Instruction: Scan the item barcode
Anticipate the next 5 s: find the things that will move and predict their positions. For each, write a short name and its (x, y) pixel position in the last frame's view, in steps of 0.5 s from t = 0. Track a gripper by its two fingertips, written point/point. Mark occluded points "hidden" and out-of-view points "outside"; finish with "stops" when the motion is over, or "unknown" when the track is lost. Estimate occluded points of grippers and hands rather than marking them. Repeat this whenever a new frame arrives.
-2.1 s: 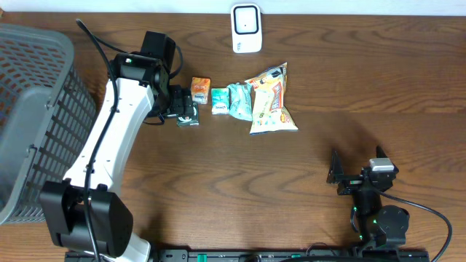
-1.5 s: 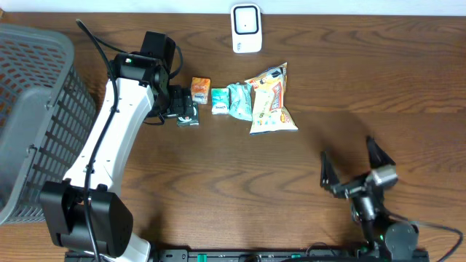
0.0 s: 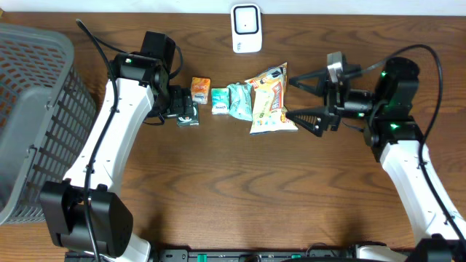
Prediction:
yellow snack bag: (272, 100) (272, 100) (272, 100) (272, 100) (272, 100) (276, 97) (279, 95) (321, 75) (299, 91) (280, 104) (278, 109)
robot's right gripper: (286, 112)/(289, 84) (267, 98)/(283, 85) (273, 90)/(305, 83) (264, 103)/(292, 99) (269, 79)/(300, 75) (265, 106)/(284, 106) (284, 102)/(284, 102) (338, 85)/(338, 85) (320, 108)/(327, 105) (269, 117)/(287, 99) (257, 126)/(279, 106)

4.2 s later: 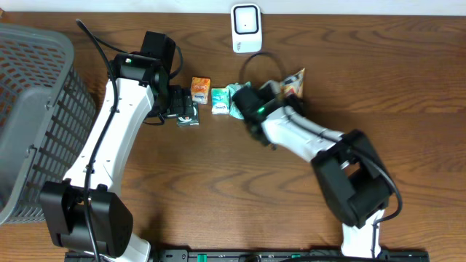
yellow snack bag: (284, 100) (278, 106) (282, 109) (289, 103) (293, 93) (296, 102) (303, 105) (304, 106) (299, 96) (287, 72) (268, 56)
robot's right gripper: (288, 116)/(304, 104) (261, 123)/(281, 102) (269, 121)/(293, 104) (296, 108)/(297, 108) (283, 93)/(284, 93) (285, 102)/(286, 102) (299, 102)/(310, 106) (309, 91)/(330, 95) (298, 107)/(298, 107) (283, 74)/(283, 74) (269, 59)/(269, 59)

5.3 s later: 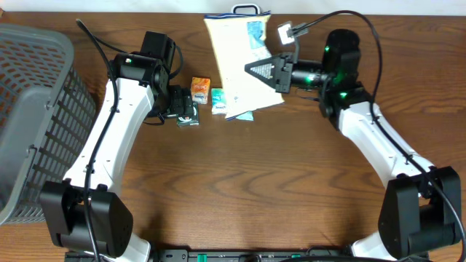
yellow snack bag: (244, 64) (242, 57) (251, 65) (260, 73) (342, 100) (364, 108) (363, 108) (356, 104) (349, 100) stops
robot's right gripper: (245, 68)/(245, 68) (245, 60)/(245, 60) (245, 61)/(245, 61) (251, 71)/(251, 71) (336, 74)/(336, 74) (352, 80)/(379, 82) (364, 100)/(385, 111) (361, 89)/(361, 89) (315, 80)/(321, 79) (366, 80)/(388, 87) (351, 99)/(353, 100)

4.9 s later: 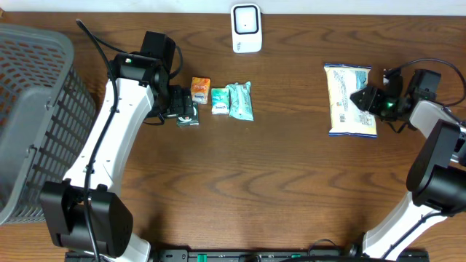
yellow snack bag: (350, 100) (344, 96) (337, 94) (322, 103) (308, 112) (304, 114) (300, 101) (277, 72) (258, 49) (249, 35) (254, 29)
robot's right gripper: (351, 96)/(362, 102) (343, 95)/(343, 95) (310, 90)/(310, 90) (295, 98)/(295, 98) (302, 79)/(326, 73) (297, 104)/(305, 102) (295, 99)/(295, 99) (274, 52)/(275, 52) (253, 34)/(254, 34) (251, 17)/(251, 17) (251, 10)/(252, 10)

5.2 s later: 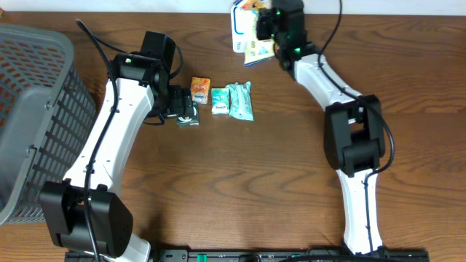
yellow snack bag: (258, 28) (341, 39) (416, 73) (462, 93) stops
crinkled mint-green packet: (240, 101) (240, 101) (240, 101) (240, 101) (240, 101) (240, 101) (240, 101) (240, 101) (244, 99) (243, 106) (254, 108)
robot's right gripper: (267, 10)/(267, 10) (369, 21)/(370, 21) (439, 67)/outside (331, 45)/(355, 54) (245, 85)/(272, 81) (222, 100)/(250, 91) (224, 110)/(252, 107) (232, 107)/(252, 107) (242, 105)/(253, 106) (247, 113)/(250, 114) (259, 112)/(259, 112)

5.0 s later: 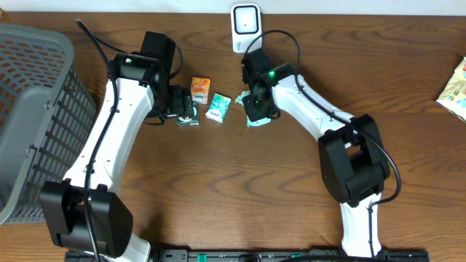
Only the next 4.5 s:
crinkled mint-green packet: (254, 108) hidden (278, 100) (278, 100) (277, 100) (277, 100) (277, 100) (277, 100) (277, 100) hidden
robot's right gripper: (259, 112)/(259, 112) (276, 99)/(277, 99) (263, 108)/(293, 96) (270, 102)/(291, 102) (265, 89)/(295, 86) (265, 102)/(296, 100) (266, 93)/(297, 100) (270, 96)/(293, 100) (263, 111)/(277, 108) (257, 111)/(266, 109)

